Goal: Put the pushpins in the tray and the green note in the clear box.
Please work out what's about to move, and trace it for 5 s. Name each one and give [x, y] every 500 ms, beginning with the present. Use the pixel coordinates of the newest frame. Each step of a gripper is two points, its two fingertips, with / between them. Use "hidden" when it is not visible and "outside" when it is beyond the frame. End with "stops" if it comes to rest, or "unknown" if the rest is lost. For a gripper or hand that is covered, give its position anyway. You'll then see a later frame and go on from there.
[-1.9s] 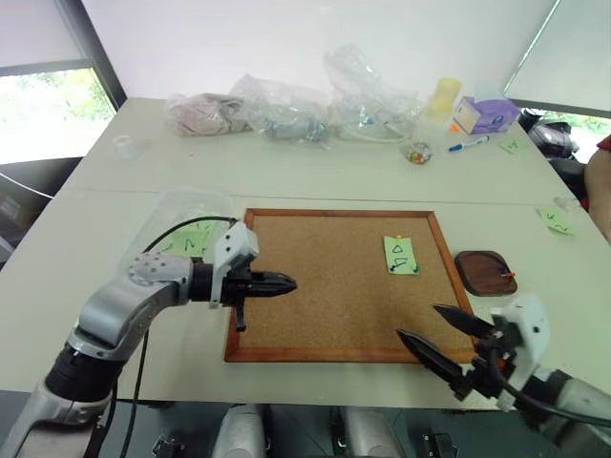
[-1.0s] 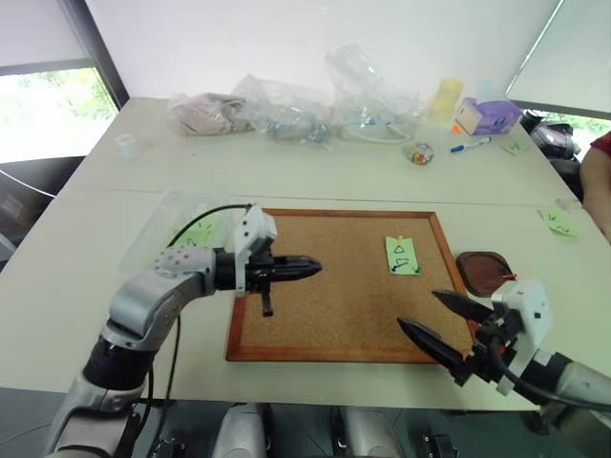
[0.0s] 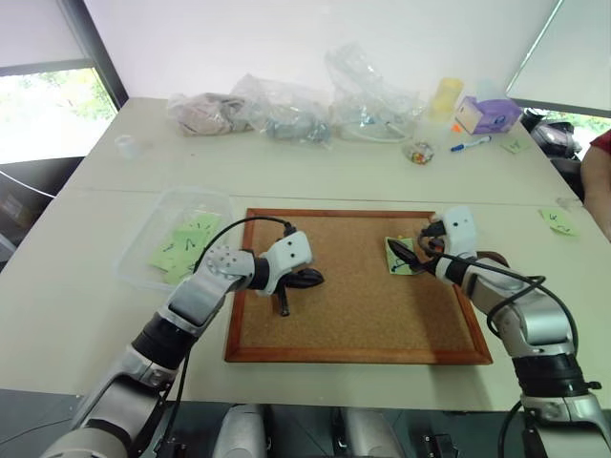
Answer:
yellow pushpin: [399, 238] hidden hidden hidden hidden [490, 265] [487, 264] hidden hidden hidden [485, 263]
right gripper: [388, 239]/[421, 234] [392, 236]/[413, 232] [397, 233]/[406, 231] [410, 223]/[414, 221] [480, 252]/[484, 250] [489, 266]/[493, 264] [478, 263]/[505, 261] [414, 265]/[451, 257] [408, 267]/[426, 264] [425, 262]/[432, 260] [486, 259]/[491, 257]

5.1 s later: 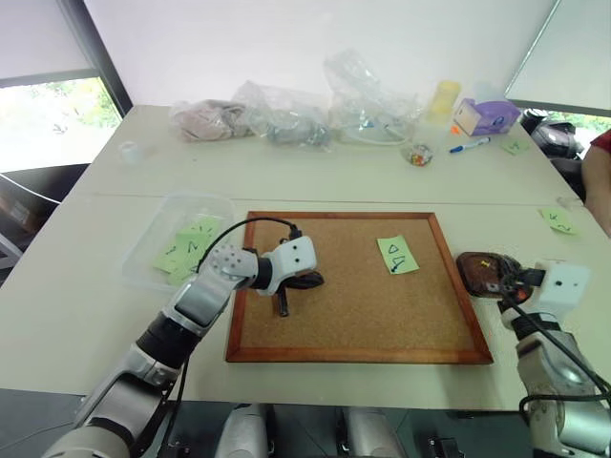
green note with triangle marks: [398, 255] [398, 255] [398, 255] [398, 255] [398, 255] [402, 254] [414, 244] [422, 228] [419, 219] [415, 211] [398, 217]
left gripper: [324, 279]/[322, 282] [324, 279]/[322, 282] [323, 279]/[321, 282] [326, 279]/[324, 282] [324, 279]/[322, 282] [324, 279]/[322, 283] [327, 270]/[328, 277] [346, 250]/[350, 259] [378, 232]/[379, 240] [409, 215]/[407, 220] [406, 219]/[404, 221]
right gripper: [500, 259]/[505, 257] [496, 272]/[501, 271] [483, 253]/[522, 252] [387, 254]/[425, 242] [379, 267]/[402, 259] [392, 263]/[398, 260] [406, 250]/[411, 248] [412, 236]/[417, 234] [408, 227]/[413, 224] [404, 217]/[409, 215] [439, 190]/[445, 187]

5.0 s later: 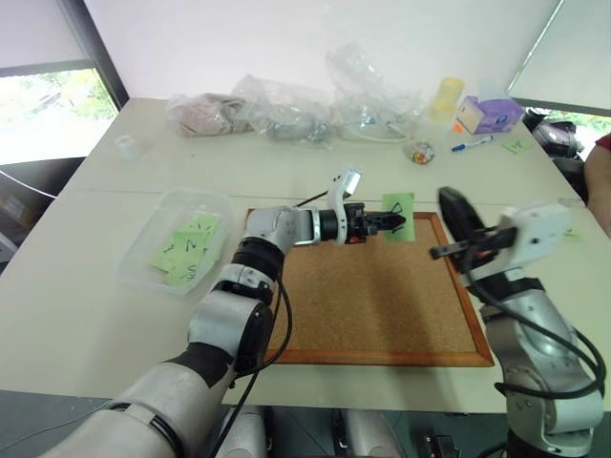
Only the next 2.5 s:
green note with triangle marks: [398, 217] [399, 234] [397, 239] [397, 235] [365, 210] [242, 139]
left gripper: [406, 219]/[404, 221] [409, 236]/[406, 239] [406, 240]/[404, 243] [405, 236]/[403, 239] [373, 211]/[371, 215] [250, 143]/[247, 148]
right gripper: [439, 190]/[445, 187] [480, 265]/[485, 263] [469, 274]/[500, 270] [470, 263]/[508, 264] [448, 259]/[490, 259] [345, 256]/[377, 224]

